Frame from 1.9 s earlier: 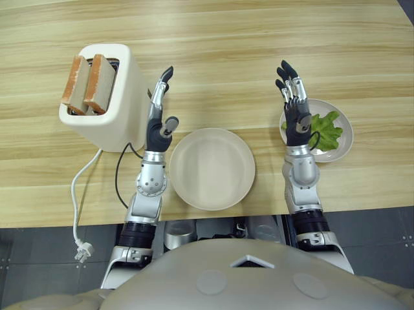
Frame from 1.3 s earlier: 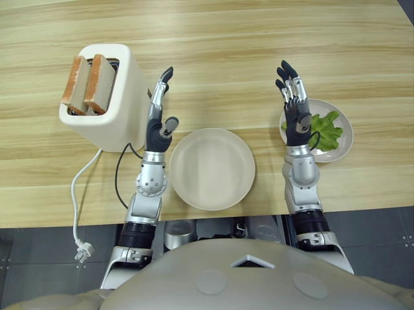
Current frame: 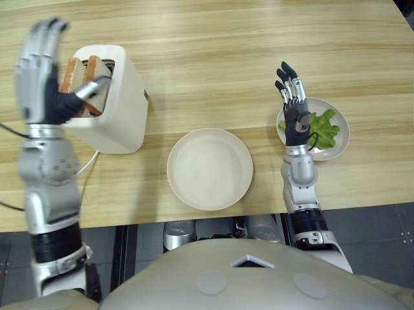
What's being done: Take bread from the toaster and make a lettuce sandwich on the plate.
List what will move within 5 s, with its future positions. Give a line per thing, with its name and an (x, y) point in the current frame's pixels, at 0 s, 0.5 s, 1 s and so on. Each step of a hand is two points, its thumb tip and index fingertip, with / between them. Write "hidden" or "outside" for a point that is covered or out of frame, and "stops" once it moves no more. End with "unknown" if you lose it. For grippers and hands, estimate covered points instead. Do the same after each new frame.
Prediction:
slice of white bread: (76, 88) (76, 88) (76, 88) (74, 86) (72, 73) (62, 26) (195, 88) (222, 165) (219, 164) (216, 164) (214, 164)
green lettuce leaf: (314, 130) (314, 130) (314, 130) (314, 130) (314, 130) (314, 130) (314, 130) (314, 130) (313, 125) (312, 121) (312, 116)
left robot hand: (108, 78)/(67, 24) (87, 87)/(47, 49) (73, 97)/(36, 72) (82, 104)/(57, 84) (72, 86)/(56, 75) (49, 29)/(35, 44) (176, 94)/(165, 74) (210, 159)/(203, 144) (201, 145)/(195, 126) (192, 131)/(187, 108) (183, 116)/(180, 91)
right robot hand: (306, 118)/(283, 63) (307, 117)/(284, 62) (309, 117)/(285, 62) (309, 116)/(285, 61) (309, 116)/(286, 60) (311, 112)/(290, 56) (358, 94)/(345, 28) (368, 101)/(371, 35) (351, 111)/(356, 63) (335, 122)/(342, 92) (324, 129)/(329, 113)

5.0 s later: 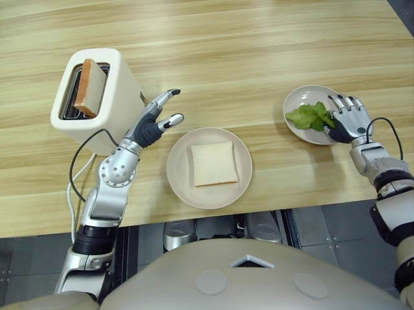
slice of white bread: (92, 89) (90, 89) (90, 87) (92, 84) (93, 83) (93, 83) (93, 83) (91, 75) (85, 53) (135, 28) (210, 133)
green lettuce leaf: (312, 116) (296, 113) (239, 149) (213, 173) (212, 171) (213, 165) (214, 165) stops
left robot hand: (183, 116)/(180, 91) (174, 110)/(167, 79) (120, 89)/(88, 47) (102, 85)/(62, 43) (108, 90)/(72, 53) (107, 91)/(69, 55) (100, 89)/(57, 55) (91, 79)/(52, 50) (78, 54)/(56, 39) (114, 18)/(92, 10) (193, 120)/(187, 110)
right robot hand: (324, 129)/(329, 113) (308, 117)/(310, 103) (255, 148)/(249, 132) (228, 167)/(218, 152) (226, 161)/(216, 147) (230, 147)/(220, 124) (237, 134)/(225, 98) (242, 126)/(231, 81) (247, 124)/(237, 80) (268, 107)/(262, 49) (270, 161)/(242, 97)

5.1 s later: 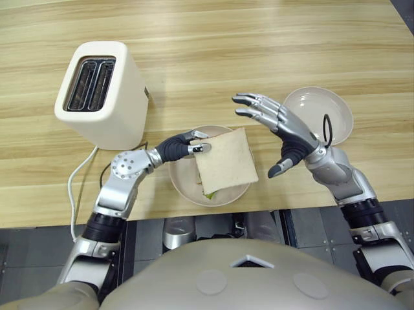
slice of white bread: (217, 161) (215, 162) (215, 162) (215, 162) (215, 162) (215, 162) (215, 164) (218, 163) (225, 146) (228, 139) (229, 128)
slice of white bread: (225, 161) (223, 161) (221, 158) (217, 149) (211, 154) (211, 157) (213, 160) (218, 159) (228, 141) (231, 134) (231, 124)
green lettuce leaf: (217, 165) (215, 165) (214, 164) (213, 161) (213, 161) (213, 160) (214, 160) (216, 159) (225, 143) (228, 136) (228, 125)
large beige plate: (212, 165) (211, 166) (210, 166) (210, 166) (210, 166) (210, 166) (210, 168) (213, 166) (221, 149) (224, 142) (224, 130)
left robot hand: (210, 147)/(208, 136) (211, 146)/(210, 136) (211, 143)/(210, 133) (208, 132)/(206, 123) (202, 138)/(201, 130) (204, 141)/(202, 133) (203, 130)/(200, 119) (190, 78)/(183, 55) (186, 90)/(180, 73) (187, 111)/(182, 95) (193, 127)/(190, 112)
right robot hand: (269, 175)/(235, 111) (257, 196)/(221, 141) (248, 212)/(211, 161) (245, 216)/(209, 167) (243, 218)/(204, 170) (234, 218)/(201, 180) (235, 217)/(203, 182) (236, 210)/(207, 178) (235, 175)/(221, 157) (249, 141)/(245, 133) (252, 132)/(250, 125)

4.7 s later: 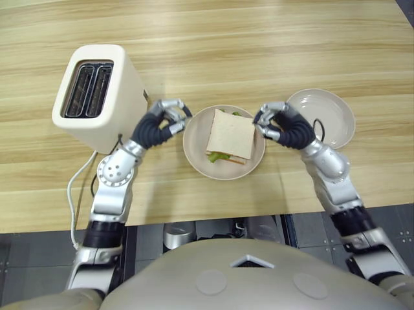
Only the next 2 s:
slice of white bread: (228, 139) (229, 122) (230, 104) (234, 91) (238, 79)
slice of white bread: (231, 134) (231, 117) (232, 99) (235, 86) (240, 74)
green lettuce leaf: (228, 136) (228, 118) (229, 101) (232, 88) (235, 76)
large beige plate: (224, 142) (225, 123) (226, 103) (230, 89) (235, 76)
left robot hand: (188, 122)/(183, 105) (196, 130)/(195, 116) (205, 137)/(207, 127) (203, 128)/(205, 108) (200, 115)/(201, 81)
right robot hand: (258, 129)/(257, 122) (248, 134)/(246, 127) (239, 140)/(235, 131) (247, 137)/(239, 114) (261, 131)/(246, 90)

